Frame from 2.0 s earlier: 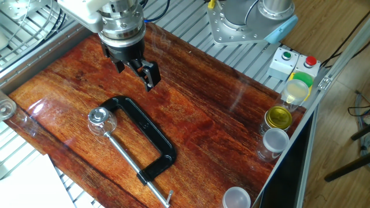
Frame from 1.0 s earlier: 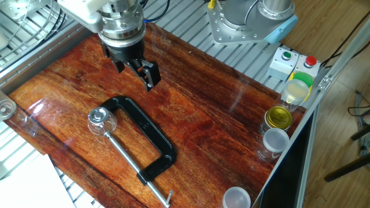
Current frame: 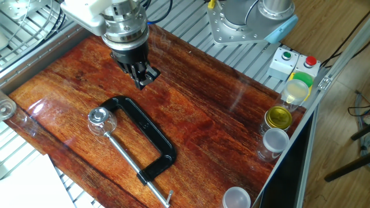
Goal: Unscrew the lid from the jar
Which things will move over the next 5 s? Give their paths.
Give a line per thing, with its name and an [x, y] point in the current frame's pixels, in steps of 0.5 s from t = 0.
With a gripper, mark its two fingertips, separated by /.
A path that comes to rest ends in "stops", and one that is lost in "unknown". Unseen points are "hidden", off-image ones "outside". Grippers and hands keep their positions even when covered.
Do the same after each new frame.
gripper: [141, 84]/[141, 84] [142, 85]/[141, 85] [141, 85]/[141, 85] [141, 85]/[141, 85] [141, 85]/[141, 85] [140, 86]/[140, 86] [140, 86]/[140, 86] [139, 87]/[139, 87] [136, 88]/[134, 86] [137, 89]/[133, 87] [143, 86]/[137, 83]

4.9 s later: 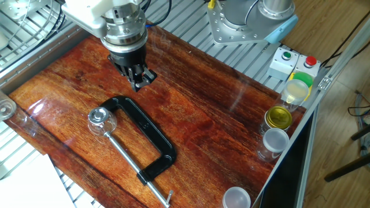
gripper: [142, 87]/[136, 84] [145, 89]/[136, 85] [141, 102]/[137, 100] [141, 104]/[137, 101] [137, 103]/[128, 97] [110, 94]/[100, 90] [101, 90]/[91, 85] [95, 98]/[84, 93] [93, 110]/[77, 103] [94, 110]/[79, 103] [97, 109]/[82, 101]

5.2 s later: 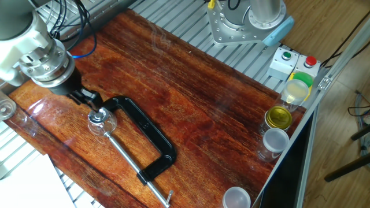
gripper: [99, 109]/[82, 101] [102, 110]/[85, 103] [104, 114]/[87, 106] [105, 116]/[88, 107] [106, 116]/[89, 107] [108, 118]/[90, 109] [108, 119]/[91, 110] [109, 121]/[91, 112] [108, 121]/[91, 113] stops

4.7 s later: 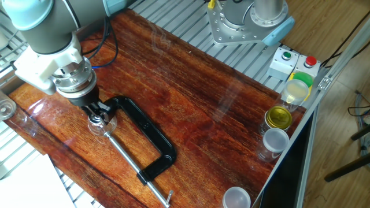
clear glass jar: [102, 122] [102, 122] [102, 122] [102, 122] [101, 122] [101, 122] [101, 122] [100, 123] [100, 123] [97, 125] [96, 126]
silver jar lid: [98, 116] [98, 116] [98, 116] [98, 116] [97, 116] [97, 116] [97, 116] [96, 117] [96, 117] [92, 119] [91, 120]
gripper: [106, 121]/[93, 114] [105, 121]/[93, 115] [105, 121]/[94, 115] [106, 121]/[95, 116] [106, 121]/[93, 117] [108, 120]/[93, 118] [108, 120]/[93, 120] [106, 118]/[91, 119] [105, 121]/[89, 122] [102, 121]/[87, 124] [104, 120]/[82, 127]

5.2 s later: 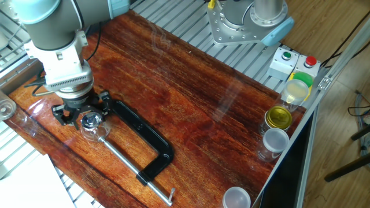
gripper: [105, 118]/[80, 126] [111, 116]/[86, 121] [108, 116]/[84, 116] [108, 124]/[88, 118] [103, 126]/[84, 118] [99, 125]/[82, 117] [101, 125]/[85, 116] [101, 125]/[85, 115] [101, 125]/[86, 115] [101, 126]/[86, 116] [101, 126]/[90, 119]

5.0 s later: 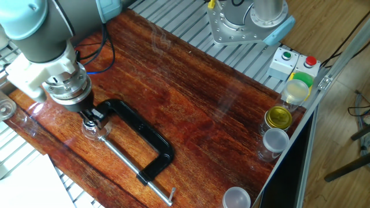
silver jar lid: [92, 120] [92, 120] [93, 121] [94, 121] [93, 121] [91, 121] [89, 120] [89, 120] [89, 122] [88, 123] [87, 125]
gripper: [101, 126]/[89, 118] [101, 125]/[89, 120] [105, 126]/[92, 122] [103, 123]/[90, 122] [102, 124]/[88, 125] [99, 124]/[85, 126] [96, 122]/[83, 126] [94, 124]/[81, 129] [95, 128]/[80, 134] [98, 128]/[78, 137] [99, 126]/[77, 137]

